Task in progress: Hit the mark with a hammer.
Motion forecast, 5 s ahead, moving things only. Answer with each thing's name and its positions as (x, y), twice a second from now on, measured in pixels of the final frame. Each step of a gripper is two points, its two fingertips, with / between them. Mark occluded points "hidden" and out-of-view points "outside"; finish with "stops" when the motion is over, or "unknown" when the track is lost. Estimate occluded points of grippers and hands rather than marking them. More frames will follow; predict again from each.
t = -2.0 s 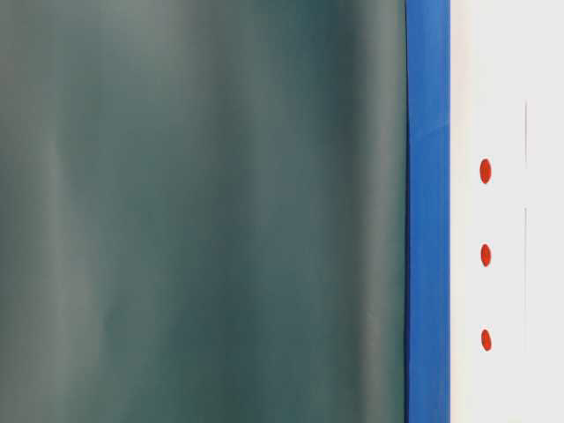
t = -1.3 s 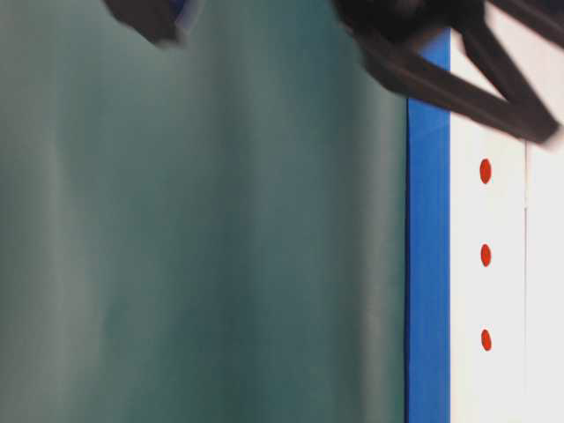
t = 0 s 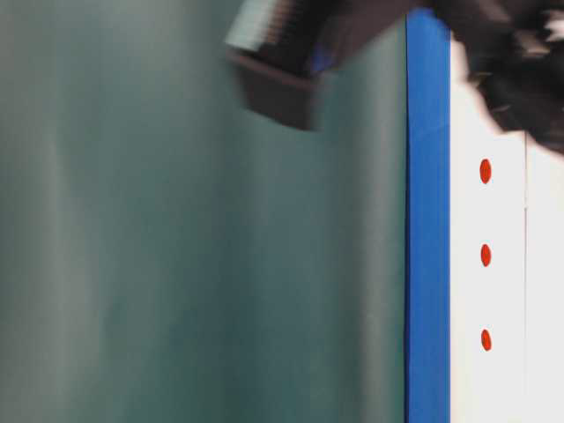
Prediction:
wooden mallet: hidden (397, 291) (351, 278) (329, 270) (295, 263) (229, 260) (200, 260) (199, 261) (200, 261) (203, 261) (207, 261)
right gripper: (562, 211)/(562, 207) (428, 178)/(389, 190) (370, 211)/(348, 209) (347, 216)/(322, 213) (314, 222)/(283, 220) (250, 231)/(212, 234) (222, 234)/(186, 236) (222, 235)/(185, 237) (223, 235)/(186, 237) (226, 235)/(189, 238) (229, 234)/(192, 240)

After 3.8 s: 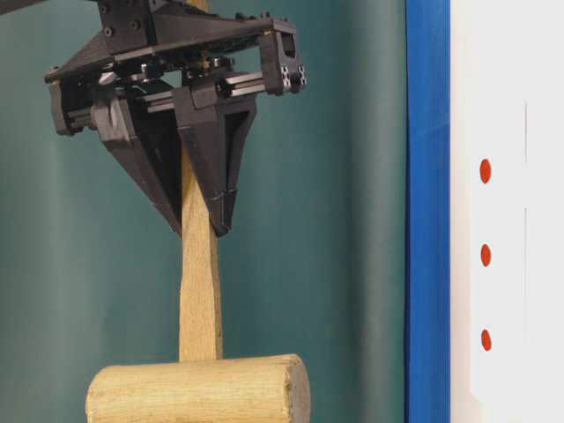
wooden mallet: (199, 261) (202, 261) (205, 261) (222, 265) (224, 267) (225, 268) (226, 270) (227, 270) (228, 270) (238, 267) (247, 240)
right gripper: (221, 235)/(185, 237) (225, 235)/(188, 238) (228, 235)/(191, 239) (249, 229)/(187, 239) (243, 209)/(179, 223) (258, 192)/(209, 205) (278, 174)/(248, 185) (276, 176)/(253, 184) (274, 177)/(257, 183) (280, 175)/(263, 181) (287, 143)/(272, 151)
left gripper: outside outside outside (204, 339)/(194, 335) (212, 344)/(200, 337) (218, 348)/(201, 334) (223, 353)/(201, 330) (222, 353)/(201, 330) (221, 352)/(200, 330) (218, 360)/(205, 335) outside

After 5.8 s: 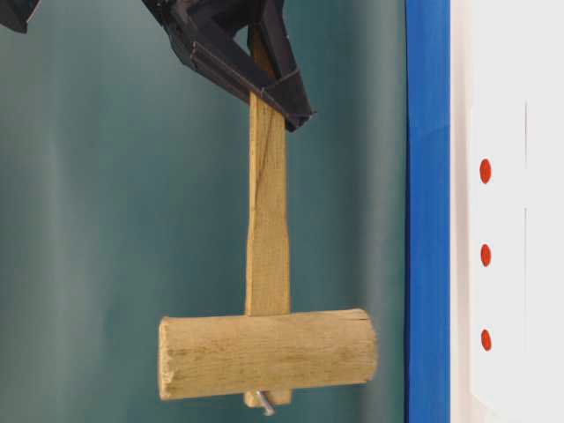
wooden mallet: (268, 216) (334, 222) (401, 229) (384, 219) (265, 165) (294, 157) (328, 151) (359, 121) (389, 84) (373, 101) (293, 131)
right gripper: (305, 122)/(290, 130) (367, 137)/(353, 142) (429, 152)/(417, 155) (423, 144)/(409, 148) (304, 89)/(290, 95) (331, 77)/(317, 84) (362, 67)/(348, 74) outside outside outside (325, 39)/(311, 47)

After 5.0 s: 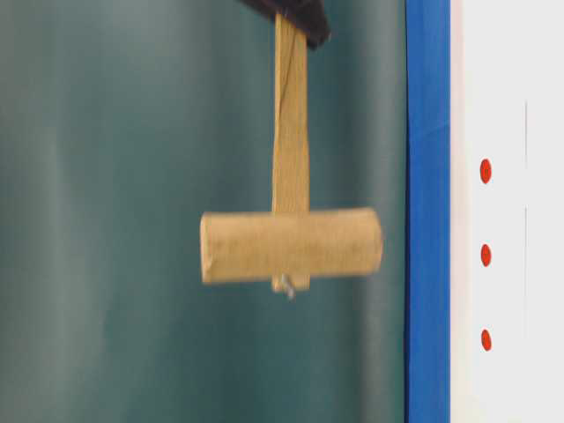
wooden mallet: (291, 132) (292, 176) (294, 220) (294, 247) (292, 248) (290, 249) (310, 252) (330, 256) (311, 259) (296, 263) (281, 267)
right gripper: (325, 39)/(311, 47) (326, 93)/(311, 100) (327, 147)/(312, 153) (326, 180)/(311, 185) (325, 179)/(310, 185) (323, 179)/(308, 185) (320, 180)/(301, 186) (316, 181)/(293, 188) (303, 183)/(275, 189) (311, 186)/(281, 194) (324, 190)/(293, 199)
left gripper: outside outside outside outside outside (303, 336)/(278, 341) (310, 338)/(287, 339) (317, 341)/(297, 337) (293, 337)/(288, 342) (271, 338)/(288, 348) (249, 341)/(291, 353)

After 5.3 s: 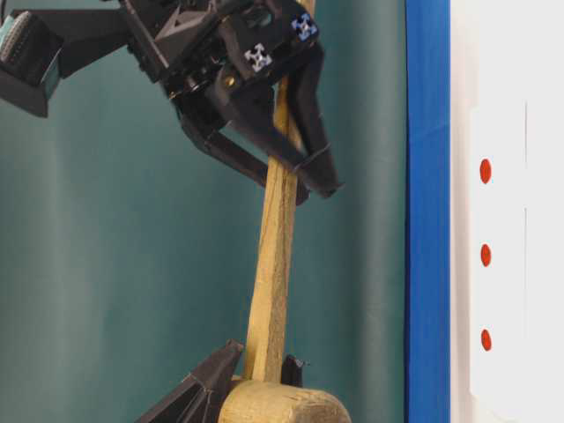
wooden mallet: (272, 269) (276, 269) (280, 269) (280, 255) (283, 215) (298, 201) (401, 229) (512, 264) hidden hidden hidden
right gripper: (332, 193)/(300, 203) (332, 194)/(305, 204) (332, 196)/(309, 205) (326, 180)/(307, 189) (323, 130)/(304, 140) (336, 105)/(320, 115) (445, 75)/(422, 93) (560, 104)/(528, 122) (562, 123)/(562, 128) outside outside
left gripper: (236, 343)/(293, 356) (231, 342)/(298, 359) (226, 341)/(304, 361) (222, 352)/(302, 374) outside outside outside outside outside outside outside

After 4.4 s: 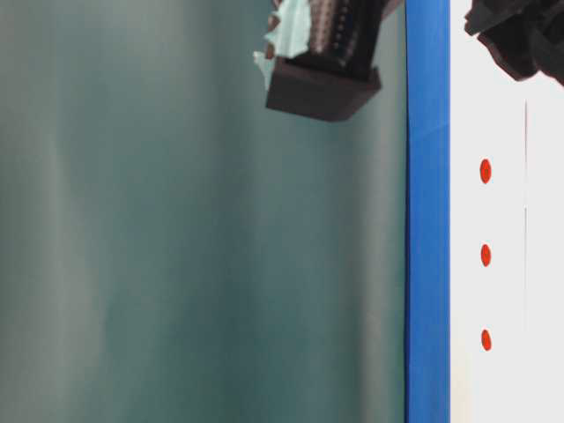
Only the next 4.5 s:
right gripper: outside outside outside (542, 156)/(531, 160) (423, 156)/(373, 174) (290, 125)/(269, 135) (199, 7)/(188, 13) outside outside outside

